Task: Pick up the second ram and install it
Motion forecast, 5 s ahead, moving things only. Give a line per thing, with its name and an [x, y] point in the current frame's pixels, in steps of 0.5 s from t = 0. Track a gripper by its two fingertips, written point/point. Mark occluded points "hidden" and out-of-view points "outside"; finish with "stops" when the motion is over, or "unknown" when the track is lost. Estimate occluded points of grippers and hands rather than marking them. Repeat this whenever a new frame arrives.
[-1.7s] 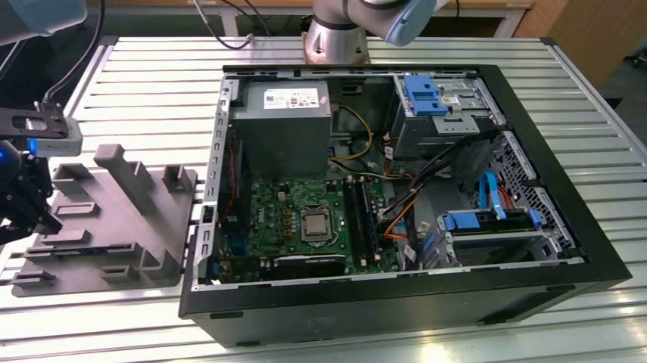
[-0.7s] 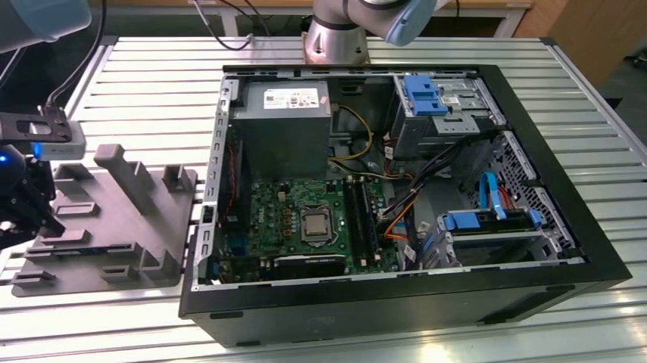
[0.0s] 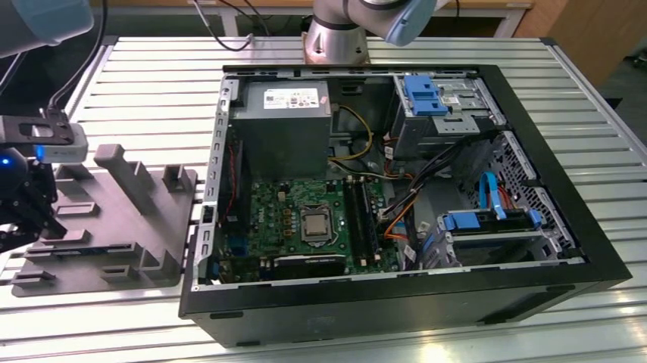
gripper: [59, 240]/[59, 240] [60, 241]/[60, 241] [61, 242]/[61, 243] [62, 243]/[62, 244] [64, 244]/[63, 245] [65, 245]/[65, 246] [66, 247]/[66, 247] stops

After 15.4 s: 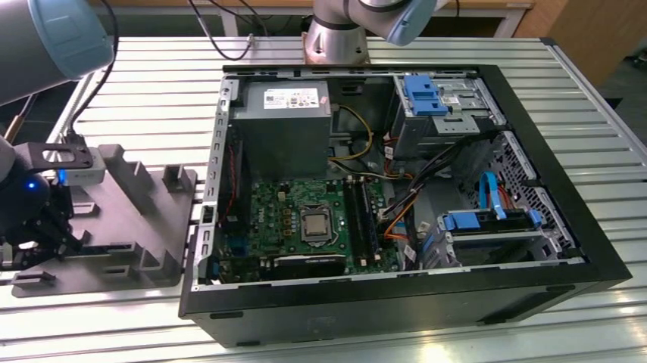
dark RAM stick: [80, 251] [79, 250] [77, 248] [76, 247] [74, 246] [73, 245] [72, 244] [71, 242] stops
gripper: [75, 253]/[75, 254] [74, 252]/[74, 254] [72, 251]/[72, 252] [70, 249]/[69, 251] [68, 248]/[67, 249] [66, 247]/[66, 248] [64, 246]/[64, 247] [63, 245]/[62, 246] stops

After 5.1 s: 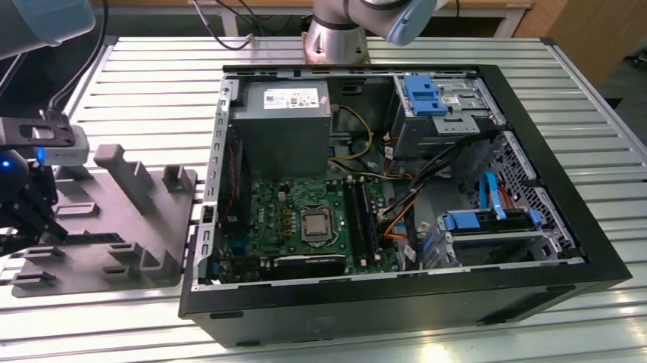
dark RAM stick: [68, 240] [67, 239] [66, 238] [65, 237] [64, 236] [63, 235] [61, 234] [60, 232] [59, 231] stops
gripper: [59, 242]/[59, 243] [59, 242]/[58, 243] [58, 241]/[57, 243] [56, 240]/[56, 241] [55, 239]/[54, 240] [53, 238]/[52, 239] [50, 236]/[50, 237] [48, 234]/[48, 236] [47, 233]/[46, 234] stops

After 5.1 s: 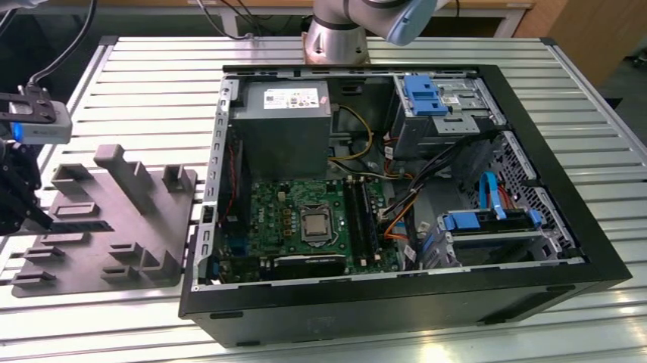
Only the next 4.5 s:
dark RAM stick: [57, 228] [55, 226] [54, 225] [52, 223] [51, 221] [50, 219] [49, 218] [47, 216] stops
gripper: [44, 231]/[43, 232] [42, 229]/[42, 231] [41, 228]/[40, 229] [39, 226]/[39, 227] [38, 224]/[38, 226] [37, 223]/[36, 224] [36, 221]/[35, 223] [34, 220]/[34, 221] stops

